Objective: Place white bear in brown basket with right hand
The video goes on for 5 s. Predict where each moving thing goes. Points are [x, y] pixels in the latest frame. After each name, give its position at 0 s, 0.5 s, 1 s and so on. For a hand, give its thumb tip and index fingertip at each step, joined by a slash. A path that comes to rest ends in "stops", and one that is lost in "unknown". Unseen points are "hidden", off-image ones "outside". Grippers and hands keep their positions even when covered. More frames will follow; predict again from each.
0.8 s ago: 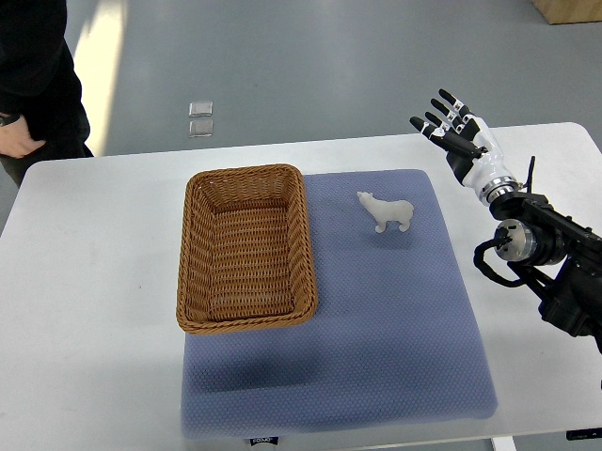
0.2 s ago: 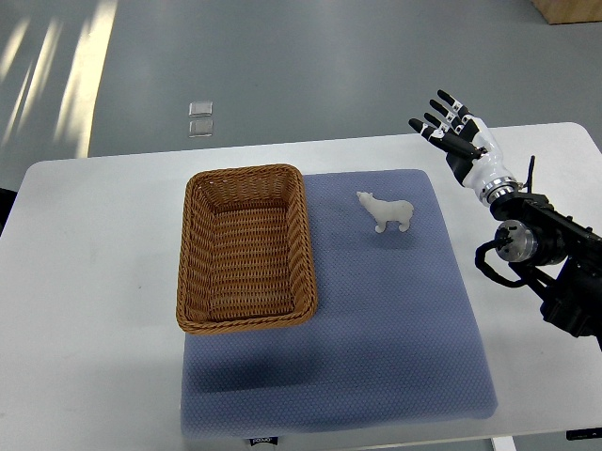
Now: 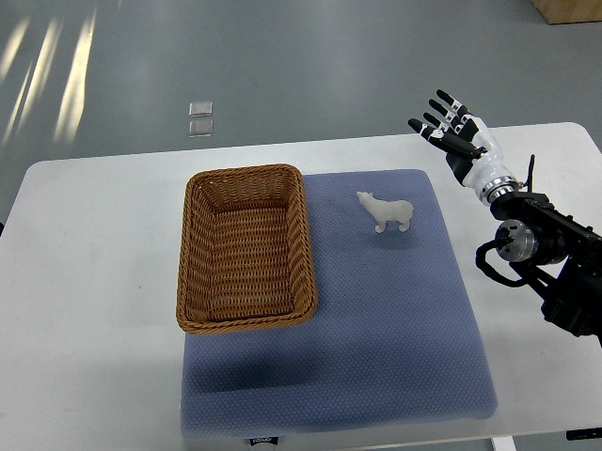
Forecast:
white toy bear: [387, 211] [387, 211] [387, 211] [387, 211] [387, 211] [385, 211] [382, 211] [378, 209] [374, 195] [354, 166] [298, 149]
right robot hand: [409, 122]/[437, 92] [391, 140]/[414, 95] [384, 189]/[385, 131] [385, 223]/[372, 160] [390, 231]/[374, 176] [395, 228]/[385, 183] [397, 223]/[394, 187] [394, 213]/[385, 183] [388, 193]/[376, 170] [366, 162]/[349, 141] [311, 143]/[291, 121]

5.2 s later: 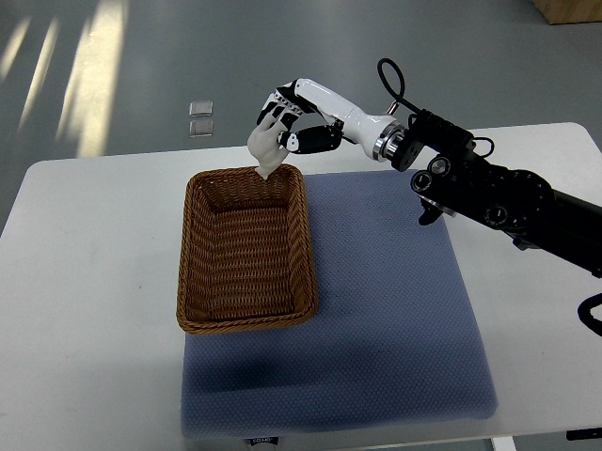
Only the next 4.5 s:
white toy bear: [268, 148] [269, 188] [270, 228] [265, 244] [262, 243] [262, 256] [251, 261] [245, 258] stops
right robot hand: [281, 140]/[260, 118] [278, 177]/[248, 136] [275, 214]/[237, 154] [267, 231]/[226, 163] [262, 230]/[217, 166] [255, 224]/[207, 162] [267, 190]/[248, 125] [334, 139]/[355, 90] [399, 128]/[427, 105] [415, 126]/[444, 108]

